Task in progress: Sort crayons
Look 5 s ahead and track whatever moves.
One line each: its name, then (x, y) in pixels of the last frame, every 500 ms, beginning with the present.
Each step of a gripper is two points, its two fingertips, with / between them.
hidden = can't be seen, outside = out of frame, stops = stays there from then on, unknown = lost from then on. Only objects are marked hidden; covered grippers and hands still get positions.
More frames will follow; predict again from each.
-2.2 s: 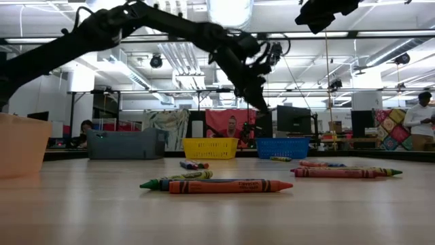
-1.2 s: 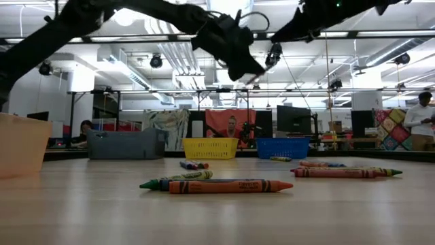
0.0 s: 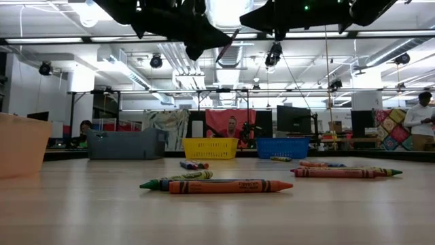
dark pink crayon: (228, 46) (230, 39) (234, 45) (238, 51) (243, 57) (279, 119) (279, 133) hidden hidden hidden hidden
robot's left gripper: (230, 39)/(230, 39) (232, 33)/(232, 33) (235, 32)/(235, 32) (235, 32)/(236, 32) (221, 42)/(222, 36) (208, 34)/(209, 28) (199, 32)/(199, 26) (189, 38)/(189, 33) (184, 60)/(184, 54) (184, 64)/(182, 58) (186, 58)/(185, 51)
robot's right gripper: (240, 21)/(241, 23) (238, 23)/(241, 30) (234, 24)/(236, 30) (235, 25)/(236, 26) (242, 45)/(242, 45) (269, 109)/(270, 109) (274, 130)/(275, 130) (273, 129)/(274, 128) (265, 96)/(266, 96) (266, 70)/(267, 71) (296, 105)/(298, 107)

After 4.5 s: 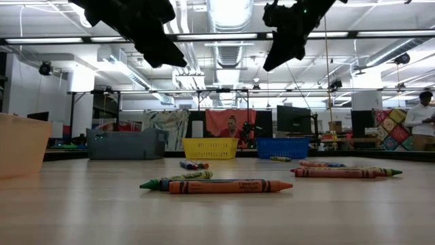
light blue crayon: (329, 165) (329, 165) (329, 165) (329, 165) (329, 165) (331, 165) (339, 162) (331, 142) (278, 84) (226, 27) (208, 44)
orange crayon: (313, 164) (313, 164) (313, 164) (313, 164) (313, 164) (299, 164) (234, 166) (206, 165) stops
blue crayon: (321, 164) (321, 164) (321, 164) (321, 164) (321, 164) (312, 164) (271, 165) (247, 164) (233, 164) (219, 163) (219, 163)
robot's left gripper: (184, 64)/(182, 58) (186, 58)/(185, 51) (187, 57)/(186, 51) (188, 56)/(187, 49) (189, 55)/(187, 49) (189, 55)/(187, 49) (189, 55)/(187, 49) (190, 56)/(189, 50) (204, 49)/(202, 42) (230, 40)/(227, 30) (232, 33)/(231, 32)
robot's right gripper: (266, 70)/(267, 71) (296, 105)/(298, 107) (332, 125)/(335, 126) (335, 148)/(338, 148) (323, 153)/(327, 153) (323, 162)/(328, 161) (327, 168)/(330, 167) (314, 140)/(314, 140) (240, 44)/(240, 44) (225, 16)/(225, 16) (225, 17)/(225, 18)

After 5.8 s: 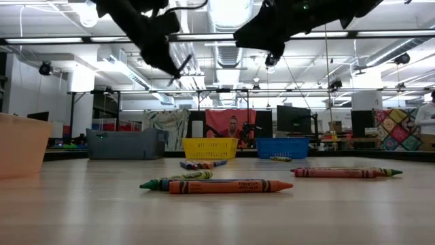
robot's left gripper: (180, 76)/(180, 76) (147, 100)/(147, 100) (127, 132)/(127, 132) (121, 139)/(121, 139) (137, 126)/(138, 127) (167, 90)/(169, 89) (174, 54)/(175, 51) (171, 51)/(172, 48) (173, 56)/(174, 53) stops
robot's right gripper: (235, 39)/(237, 45) (238, 45)/(239, 50) (240, 50)/(241, 54) (241, 52)/(242, 57) (242, 59)/(245, 64) (242, 60)/(245, 64) (238, 89)/(241, 90) (254, 119)/(257, 119) (267, 140)/(270, 140) (278, 151)/(281, 149) (277, 158)/(281, 156)

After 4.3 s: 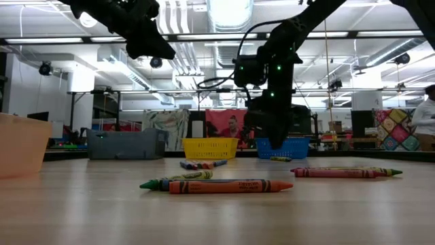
yellow crayon: (281, 159) (281, 159) (281, 159) (275, 155) (263, 135) (243, 133) (223, 130) hidden hidden hidden hidden
dark red crayon: hidden hidden (286, 159) (292, 159) stops
robot's left gripper: (173, 57)/(174, 55) (173, 57)/(174, 54) (173, 56)/(174, 54) (175, 54)/(176, 51) (177, 53)/(178, 50) (178, 50)/(179, 48) (179, 47)/(180, 45) stops
robot's right gripper: (277, 147)/(280, 146) (277, 155)/(280, 154) (277, 161)/(279, 160) (276, 160)/(276, 160) (257, 133)/(257, 133) (222, 112)/(222, 112) (215, 115)/(215, 115) (212, 134)/(212, 134) (215, 140)/(216, 139) (215, 136)/(216, 135) (228, 105)/(230, 106)

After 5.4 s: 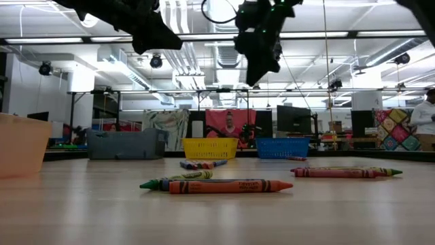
dark red crayon: (296, 159) (296, 159) (296, 159) (296, 159) (296, 159) (294, 157) (288, 150) (272, 126) (261, 110) hidden hidden
robot's right gripper: (250, 84)/(252, 86) (286, 107)/(288, 108) (300, 136)/(303, 136) (294, 148)/(298, 147) (298, 157)/(302, 156) (300, 163)/(302, 162) (299, 155)/(299, 155) (264, 124)/(264, 124) (277, 112)/(277, 112) (286, 128)/(286, 128) (285, 139)/(285, 139)

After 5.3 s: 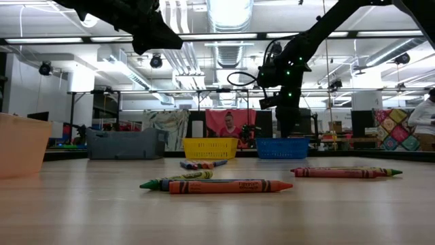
orange crayon: (206, 165) (206, 165) (206, 165) (206, 165) (206, 165) (206, 165) (204, 165) (198, 165) (195, 164) stops
blue crayon: (219, 163) (219, 163) (219, 163) (219, 163) (219, 163) (219, 163) (219, 163) (226, 149) (204, 119) (148, 102) (130, 115)
dark blue crayon: (186, 165) (186, 165) (186, 165) (186, 165) (186, 165) (186, 165) (184, 165) (173, 166) (156, 166) (144, 166) (140, 166)
pink crayon: (191, 165) (191, 165) (191, 165) (191, 165) (191, 165) (191, 165) (189, 165) (181, 165) (172, 166) (167, 166) (167, 166)
green crayon: (194, 165) (194, 165) (194, 165) (194, 165) (194, 165) (194, 165) (193, 165) (186, 165) (178, 165) stops
red crayon: (200, 165) (200, 165) (200, 165) (200, 165) (200, 165) (200, 165) (199, 165) (193, 165) (187, 165) stops
robot's left gripper: (181, 46)/(182, 43) (183, 47)/(184, 43) (198, 69)/(200, 64) (216, 109)/(220, 106) (217, 143)/(221, 144) (221, 149)/(225, 148) (221, 163)/(226, 163) (225, 164)/(225, 164) (213, 108)/(213, 108) (151, 100)/(151, 100) (124, 120)/(124, 120)
robot's right gripper: (285, 139)/(285, 138) (282, 120)/(283, 120) (283, 97)/(284, 97) (293, 89)/(293, 89) (299, 101)/(300, 102) (295, 100)/(296, 101) (293, 99)/(294, 100) (293, 99)/(293, 100) (290, 98)/(291, 99) (281, 95)/(282, 95) (277, 92)/(277, 93)

